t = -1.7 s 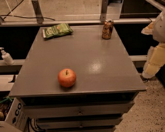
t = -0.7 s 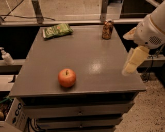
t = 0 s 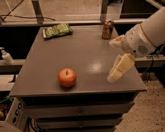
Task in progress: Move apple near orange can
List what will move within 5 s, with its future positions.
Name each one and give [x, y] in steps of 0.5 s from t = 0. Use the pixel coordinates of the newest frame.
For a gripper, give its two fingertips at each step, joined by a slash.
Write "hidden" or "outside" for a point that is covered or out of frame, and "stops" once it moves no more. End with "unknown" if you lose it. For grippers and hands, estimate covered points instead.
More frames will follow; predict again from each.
red apple: [67, 78] [67, 78] [67, 78] [67, 78] [67, 78] [67, 78] [67, 78] [65, 80] [64, 82] [74, 79] [85, 75]
white robot gripper with yellow fingers: [109, 43]/[110, 80] [101, 51]/[101, 91] [98, 55]/[97, 96] [95, 56]/[93, 96] [87, 59]/[80, 95] [79, 60]/[72, 96] [73, 64]/[64, 96] [67, 69]/[59, 93] [65, 72]/[59, 91] [75, 70]/[68, 88] [88, 65]/[78, 82]

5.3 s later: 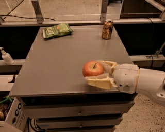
red apple: [93, 71] [92, 60] [93, 46] [99, 36] [100, 35] [105, 35] [111, 35] [110, 37] [111, 37] [112, 38] [114, 38]
white robot gripper with yellow fingers: [96, 62]/[86, 78] [95, 52]/[84, 68] [97, 38]/[86, 53] [103, 29]/[92, 42] [104, 28]/[93, 41] [109, 29]/[98, 40] [115, 30]/[103, 39] [114, 32]/[103, 40] [115, 32]/[104, 41] [117, 33]/[105, 41] [119, 33]/[107, 41]

